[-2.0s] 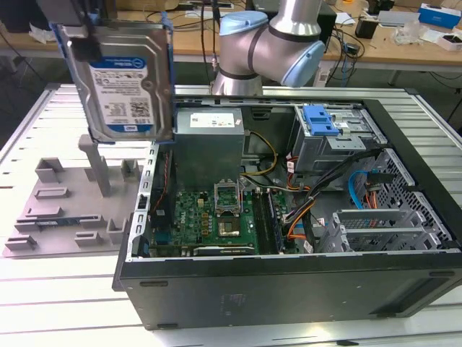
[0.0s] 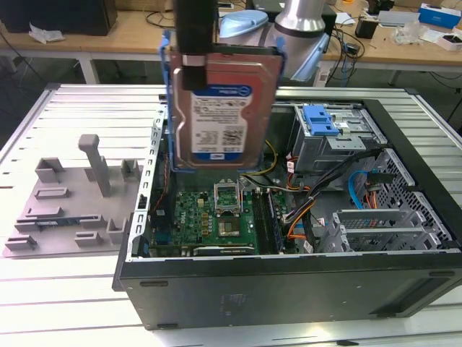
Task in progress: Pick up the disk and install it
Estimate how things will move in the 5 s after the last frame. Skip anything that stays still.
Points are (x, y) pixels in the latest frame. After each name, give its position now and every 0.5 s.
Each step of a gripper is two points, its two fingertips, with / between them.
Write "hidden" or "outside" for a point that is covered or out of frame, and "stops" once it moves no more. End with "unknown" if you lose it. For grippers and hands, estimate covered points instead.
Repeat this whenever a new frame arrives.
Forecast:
hard disk in blue caddy: (221, 110) (250, 116) (262, 118) (264, 118) (274, 119) (284, 119) (294, 120) (297, 120) (298, 121) (300, 121) (304, 123)
gripper: (198, 72)/(199, 86) (228, 77)/(230, 92) (233, 78)/(236, 93) (237, 78)/(241, 93) (268, 79)/(274, 94) (270, 79)/(276, 94) (270, 79)/(276, 94) (271, 79)/(276, 94) (273, 79)/(279, 93) (274, 82)/(279, 99) (278, 85)/(283, 101)

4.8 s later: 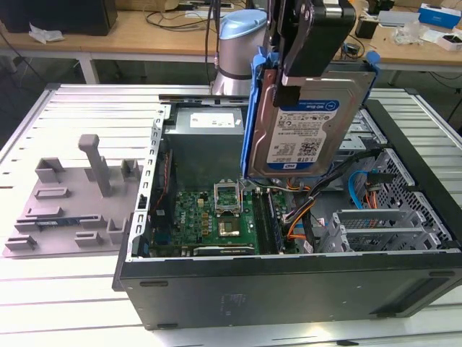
hard disk in blue caddy: (303, 122) (305, 125) (309, 127) (315, 128) (336, 134) (356, 140) (376, 146) (399, 150) (415, 152) (419, 153) (420, 153)
gripper: (277, 83)/(283, 100) (279, 86)/(282, 103) (281, 87)/(285, 103) (292, 89)/(296, 106) (308, 96)/(314, 113) (335, 103)/(343, 121) (359, 108)/(369, 127) (389, 113)/(400, 131) (407, 115)/(419, 134) stops

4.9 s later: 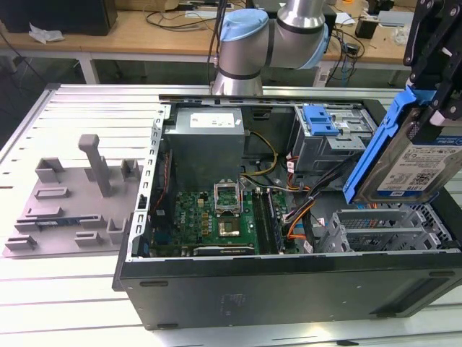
hard disk in blue caddy: (419, 153) (421, 154) (422, 155) (422, 158) (422, 160) (422, 161) (421, 163) (420, 164) (419, 166) (418, 168) (417, 171)
gripper: (407, 116)/(420, 134) (409, 117)/(422, 135) (409, 119)/(422, 137) (410, 122)/(423, 140) (410, 124)/(423, 142) (409, 125)/(422, 144) (408, 127)/(421, 146) (407, 130)/(420, 148) (405, 132)/(418, 151) (404, 135)/(417, 153) (403, 139)/(416, 158)

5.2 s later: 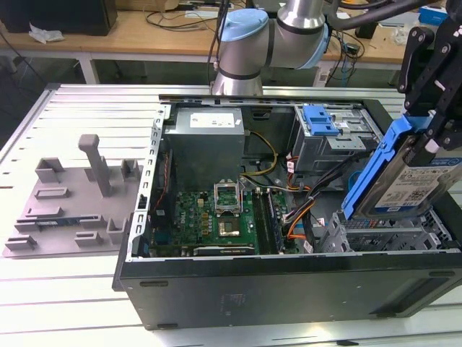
hard disk in blue caddy: (417, 172) (415, 175) (413, 178) (411, 183) (406, 188) (403, 193) (390, 210) (370, 236) stops
gripper: (402, 140)/(415, 159) (402, 143)/(414, 162) (400, 147)/(412, 166) (395, 154)/(407, 173) (392, 160)/(403, 179) (388, 165)/(399, 184) (382, 175)/(393, 194) (378, 174)/(393, 202) stops

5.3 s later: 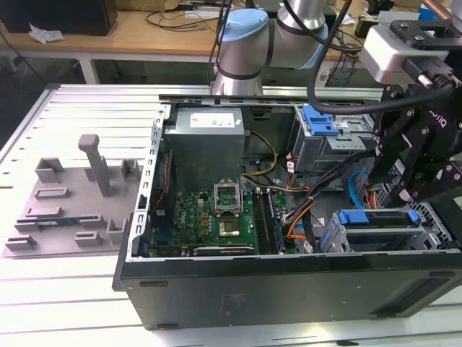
gripper: (378, 174)/(393, 202) (369, 159)/(383, 184) (370, 152)/(384, 175) (381, 163)/(398, 184) (383, 166)/(399, 187) (382, 167)/(398, 187) (383, 165)/(400, 181) (394, 163)/(412, 177) (396, 158)/(415, 169) (391, 156)/(407, 167) (389, 158)/(403, 168)

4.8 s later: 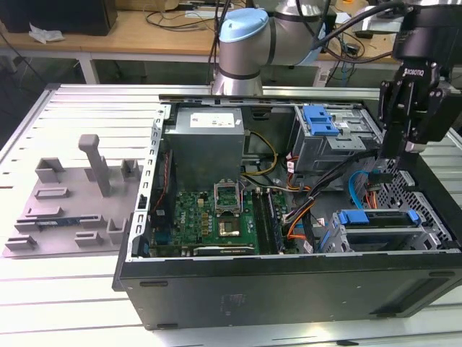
gripper: (388, 158)/(403, 168) (386, 155)/(400, 164) (384, 155)/(399, 164) (383, 160)/(397, 169) (382, 163)/(396, 172) (382, 166)/(396, 175) (379, 164)/(391, 170) (381, 166)/(390, 170) (384, 175)/(387, 176) (385, 177)/(387, 178) (387, 179)/(389, 181)

